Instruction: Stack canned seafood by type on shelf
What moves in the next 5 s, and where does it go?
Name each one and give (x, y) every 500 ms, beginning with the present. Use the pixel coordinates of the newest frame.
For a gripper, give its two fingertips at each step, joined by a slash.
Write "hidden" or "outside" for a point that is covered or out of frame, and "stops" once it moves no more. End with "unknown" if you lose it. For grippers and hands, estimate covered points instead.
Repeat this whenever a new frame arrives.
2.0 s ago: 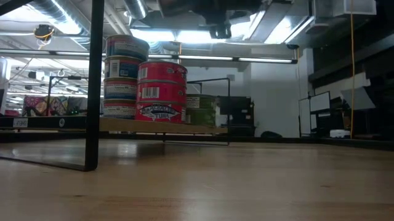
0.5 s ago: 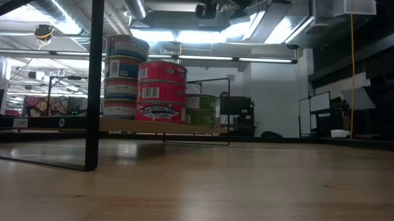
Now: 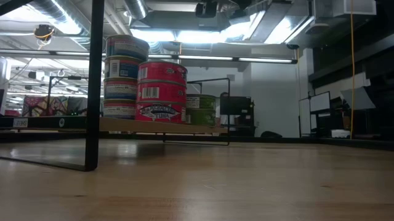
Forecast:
robot's left gripper: outside outside outside outside outside/(133, 5) (130, 20)/(122, 32) (131, 23)/(122, 35) (132, 26)/(120, 40) (134, 21)/(120, 36) (141, 21)/(126, 37) (143, 16)/(129, 32)
robot's right gripper: outside outside outside outside outside/(197, 19) (194, 10)/(188, 31) (191, 11)/(184, 32) (191, 11)/(184, 32) (192, 12)/(184, 33) stops

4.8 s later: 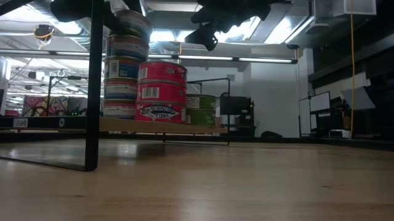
robot's left gripper: (142, 21)/(126, 37) (141, 19)/(125, 33) (141, 8)/(128, 20) outside outside (85, 13)/(86, 12) (94, 32)/(94, 32) (91, 40)/(91, 40) (98, 37)/(98, 37) (101, 53)/(101, 53) (101, 47)/(101, 47)
robot's right gripper: (192, 12)/(185, 33) (194, 14)/(186, 35) (198, 9)/(191, 31) (223, 0)/(214, 20) (251, 20)/(247, 36) (269, 37)/(266, 55) (266, 23)/(261, 40) (263, 22)/(261, 26) (260, 21)/(259, 21) (269, 32)/(268, 33) (287, 36)/(286, 37)

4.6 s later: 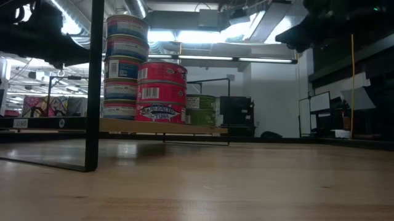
robot's left gripper: (101, 57)/(101, 57) (102, 46)/(102, 46) (105, 58)/(105, 58) (106, 59)/(106, 59) (105, 56)/(105, 56) stops
robot's right gripper: (274, 32)/(274, 33) (288, 38)/(287, 39) (289, 50)/(288, 51) (300, 49)/(300, 50) (303, 57)/(302, 58) (299, 68)/(299, 69) stops

